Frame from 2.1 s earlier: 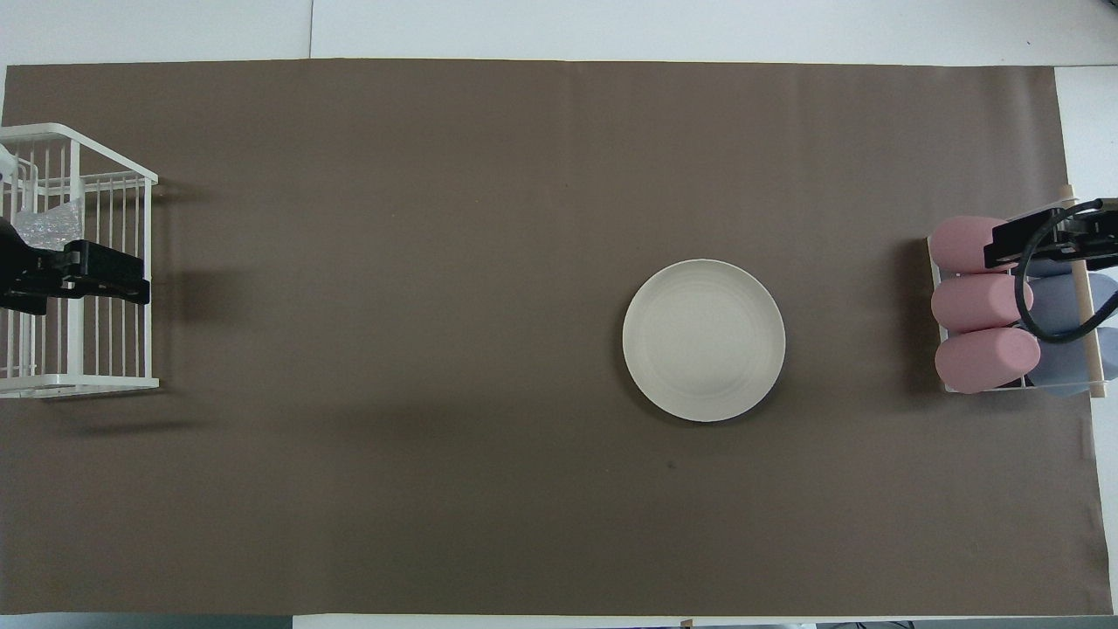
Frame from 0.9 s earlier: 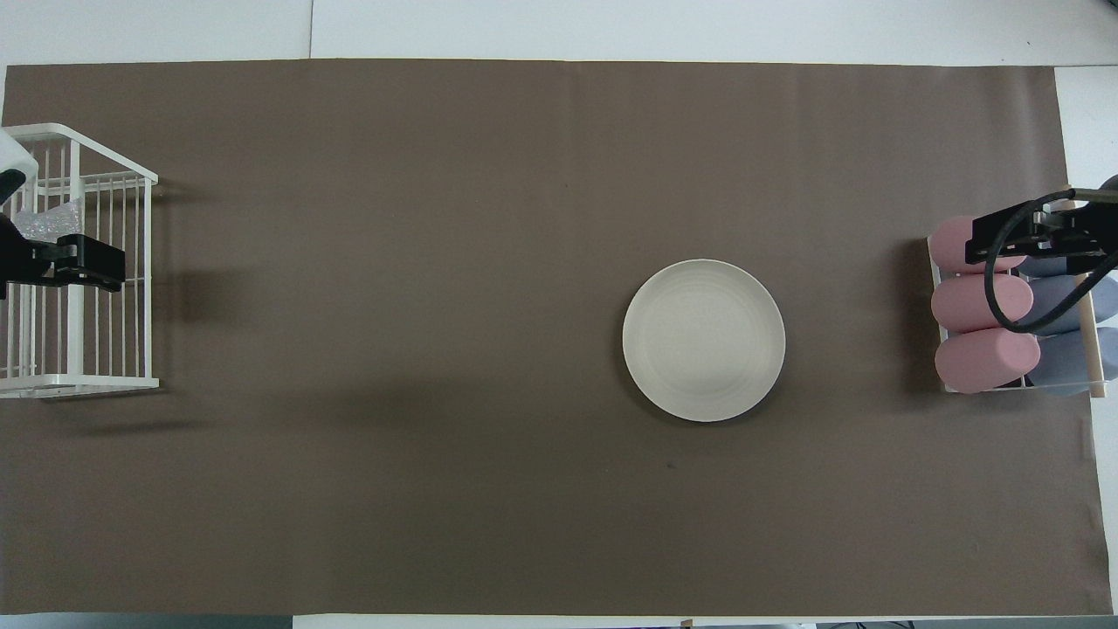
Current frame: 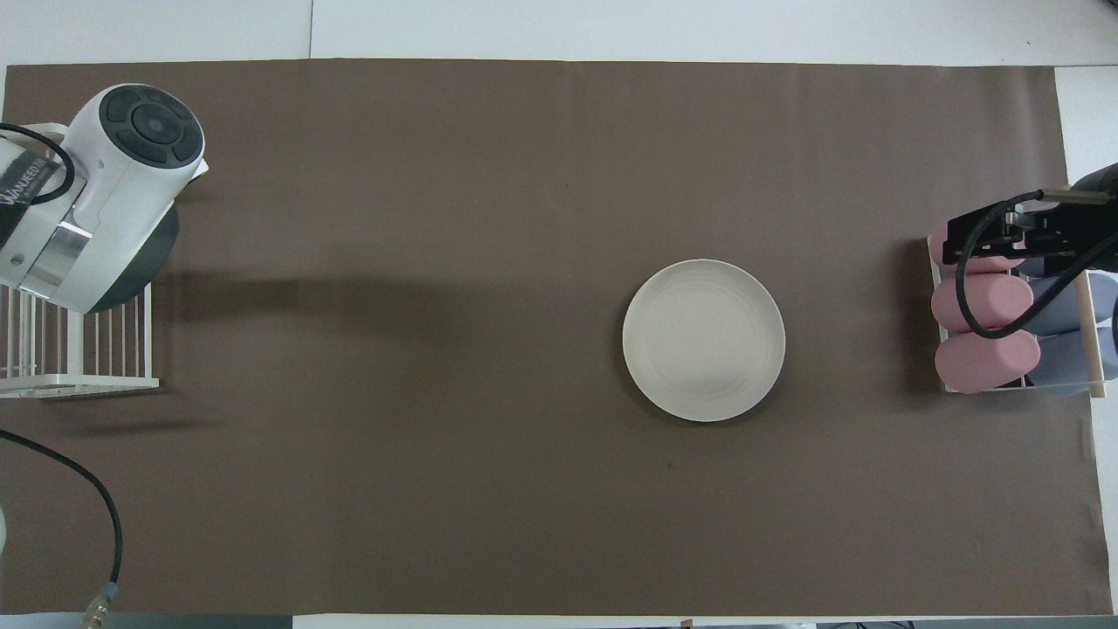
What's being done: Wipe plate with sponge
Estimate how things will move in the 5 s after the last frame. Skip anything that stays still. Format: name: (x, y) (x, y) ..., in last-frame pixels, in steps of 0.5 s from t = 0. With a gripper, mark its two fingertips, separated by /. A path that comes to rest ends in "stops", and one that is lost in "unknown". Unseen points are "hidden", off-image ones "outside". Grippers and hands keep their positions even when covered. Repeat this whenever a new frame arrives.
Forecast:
silver mesh sponge: hidden hidden hidden hidden (206, 260) (305, 274) (374, 312) (407, 353) (425, 362) stops
robot's left gripper: (112, 236)/(17, 219) (81, 236)/(30, 228) (57, 232)/(52, 231) (77, 225)/(72, 225) (196, 233)/(192, 235) (290, 250)/(287, 253) (351, 297)/(351, 300) (385, 334)/(385, 335) (405, 343)/(405, 344) stops
robot's right gripper: (1047, 261)/(951, 252) (990, 278)/(898, 244) (919, 308)/(848, 239) (816, 335)/(782, 244) (732, 344)/(708, 249) (631, 356)/(619, 262) (519, 368)/(512, 281) (468, 376)/(458, 288) (457, 385)/(446, 300) (470, 399)/(460, 313) (463, 388)/(453, 303)

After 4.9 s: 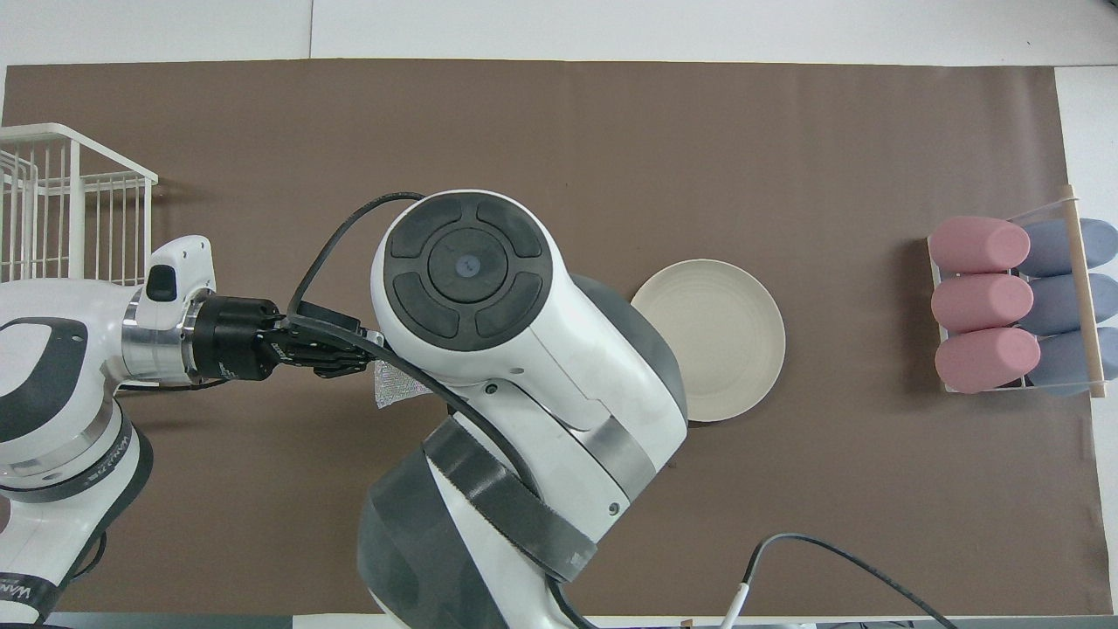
silver mesh sponge: (426, 362) (427, 361) (428, 359) (433, 345) (460, 310) (532, 307) (606, 311) (651, 316) (660, 319) (667, 327) (656, 342)
robot's left gripper: (406, 345)/(406, 347) (405, 345)/(406, 346) (405, 345)/(405, 346) (403, 340)/(405, 350) (378, 329)/(385, 364) (333, 349)/(325, 376) (289, 354)/(250, 375) (281, 371)/(223, 379) (255, 353)/(196, 361) stops
robot's right gripper: (464, 390)/(454, 304) (463, 380)/(457, 327) (458, 357)/(457, 346) (462, 349)/(461, 340) (485, 315)/(484, 306) (571, 287)/(571, 278) (620, 314)/(620, 306) (681, 318)/(680, 311) (675, 322)/(674, 315) (683, 326)/(681, 319) (677, 332)/(676, 325)

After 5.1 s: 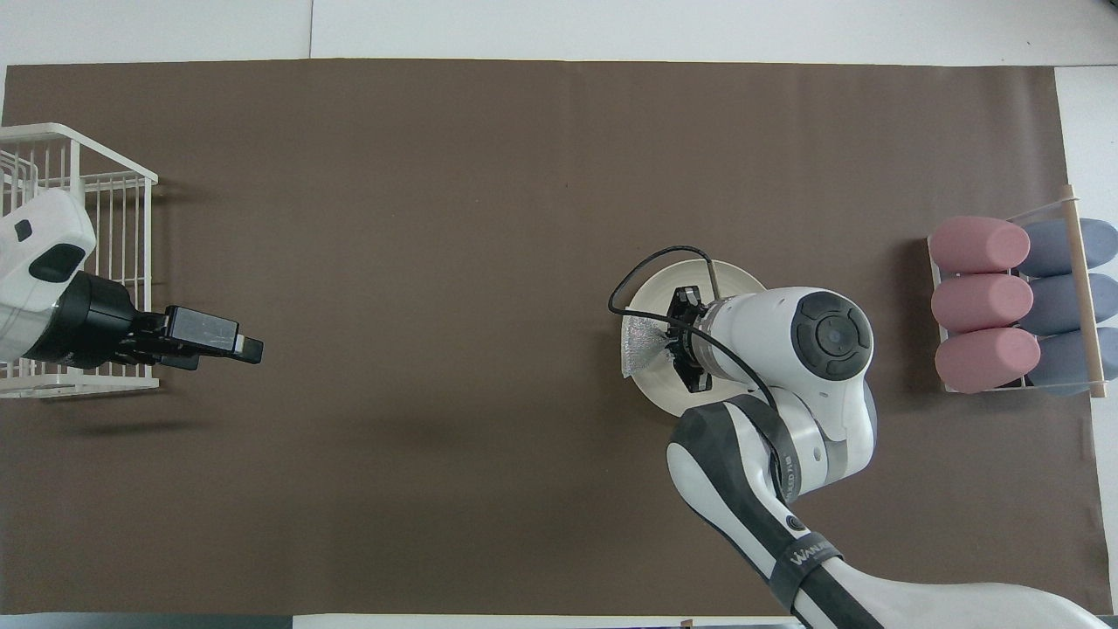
silver mesh sponge: (652, 346) (675, 355) (712, 367) (731, 368) (704, 355) (660, 361) (689, 352) (720, 348) (680, 353) (637, 347) (590, 336)
robot's left gripper: (254, 352)/(194, 360) (254, 352)/(194, 360) (254, 352)/(194, 360) (254, 352)/(194, 360) (252, 350)/(192, 358) (250, 348)/(190, 356) (250, 348)/(190, 356) (249, 348)/(189, 356) (248, 348)/(188, 356) (248, 347)/(188, 357) (281, 333)/(233, 352)
robot's right gripper: (669, 340)/(669, 333) (692, 352)/(690, 346) (730, 365)/(728, 358) (750, 364)/(748, 358) (721, 350)/(719, 343) (674, 359)/(673, 353) (714, 346)/(713, 340) (741, 340)/(738, 334) (681, 355)/(679, 349) (662, 339)/(660, 332) (602, 337)/(601, 329)

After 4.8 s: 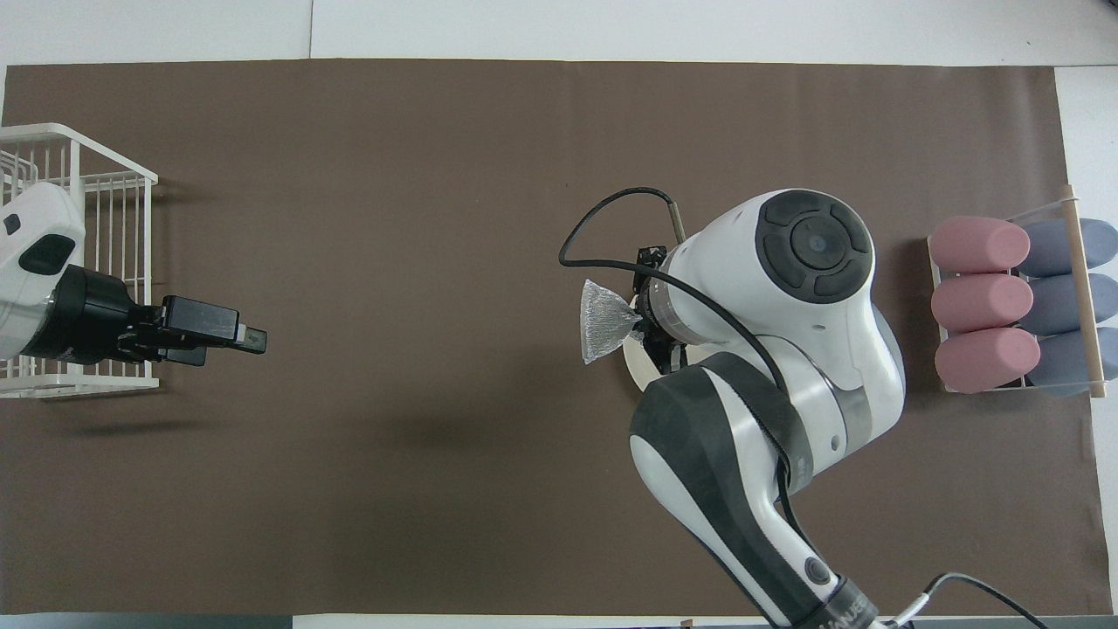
silver mesh sponge: (620, 321) (529, 365) (514, 363) (514, 363) (515, 363) (515, 363) (507, 365) (468, 372) (392, 382) (326, 398) hidden
robot's left gripper: (259, 341)/(203, 355) (328, 316)/(301, 341) (426, 330)/(413, 345) (489, 343)/(471, 353) (496, 353)/(489, 356) (494, 358)/(493, 358) (491, 357)/(490, 357) (442, 366)/(441, 366) (377, 374)/(374, 374) (337, 386)/(334, 387) (253, 393)/(249, 393)
robot's right gripper: (639, 323)/(637, 315) (557, 368)/(556, 359) (545, 367)/(545, 358) (545, 366)/(544, 357) (546, 364)/(546, 355) (547, 365)/(546, 352) (557, 397)/(550, 319) (658, 393)/(605, 323) (865, 347)/(779, 321) (916, 322)/(828, 313) (915, 292)/(832, 291)

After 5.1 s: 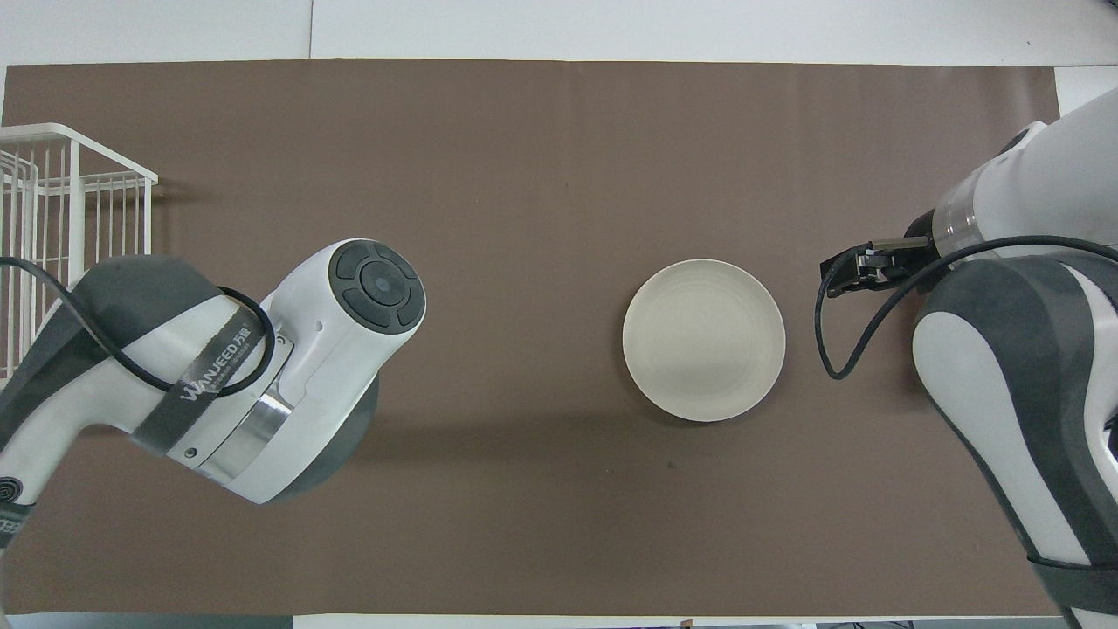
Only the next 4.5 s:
silver mesh sponge: hidden (104, 343) (49, 294) hidden hidden hidden hidden hidden (52, 247) (47, 234)
robot's left gripper: (236, 390)/(232, 390) (142, 352)/(138, 351) (70, 285)/(66, 284) (50, 250)/(46, 249) (61, 244)/(58, 244) (90, 247)/(43, 237) (127, 248)/(43, 234) (130, 235)/(27, 231) (157, 240)/(60, 263) (163, 283)/(63, 304)
robot's right gripper: (916, 285)/(833, 288) (922, 267)/(837, 273) (966, 260)/(880, 260) (1081, 262)/(987, 263) (1099, 250)/(1003, 254) (1088, 241)/(991, 249) stops

